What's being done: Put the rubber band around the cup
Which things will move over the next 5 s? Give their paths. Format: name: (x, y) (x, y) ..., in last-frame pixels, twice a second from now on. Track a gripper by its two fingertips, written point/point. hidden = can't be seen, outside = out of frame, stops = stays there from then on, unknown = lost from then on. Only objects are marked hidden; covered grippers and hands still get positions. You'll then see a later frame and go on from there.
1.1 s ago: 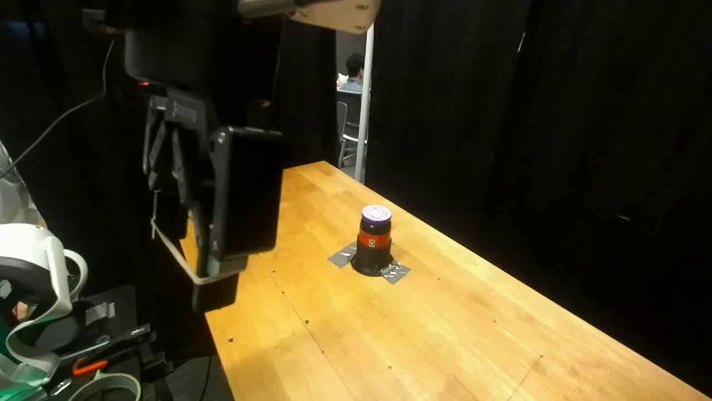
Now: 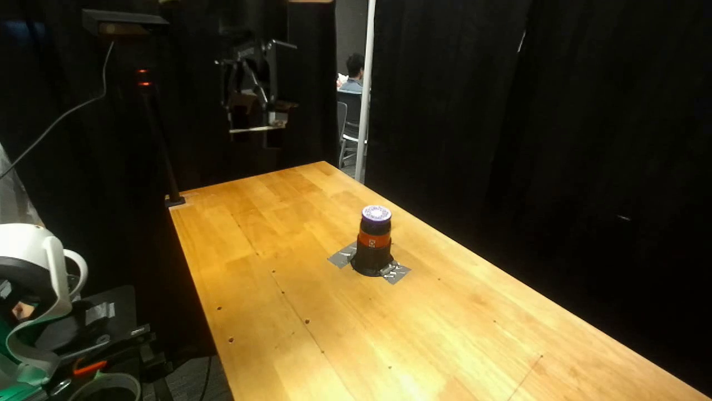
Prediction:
beige rubber band: (257, 128) (324, 145) (365, 176) (384, 204) (388, 219) (381, 223) (372, 223) stops
gripper: (274, 149)/(242, 144) (343, 157)/(315, 149) (383, 188)/(356, 176) (395, 216)/(370, 201) (405, 231)/(381, 215) (389, 237)/(366, 219) (372, 246)/(349, 224) (357, 251)/(345, 238) (347, 231)/(347, 231) (349, 225)/(349, 225) (345, 218)/(345, 217)

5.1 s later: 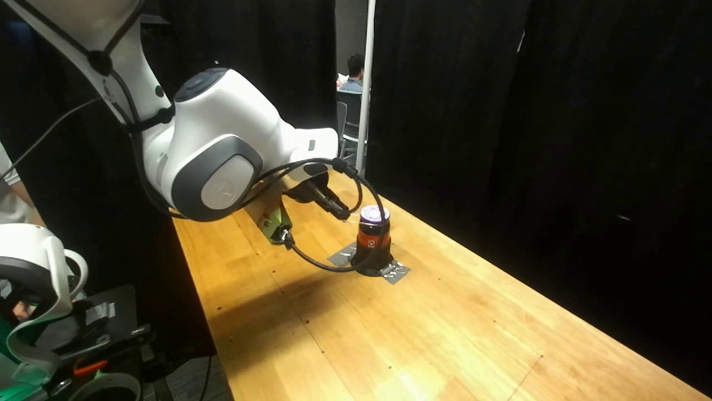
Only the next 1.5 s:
gripper: (344, 216)/(344, 215) (337, 204)/(337, 204) (337, 206)/(337, 206) (329, 220)/(324, 215)

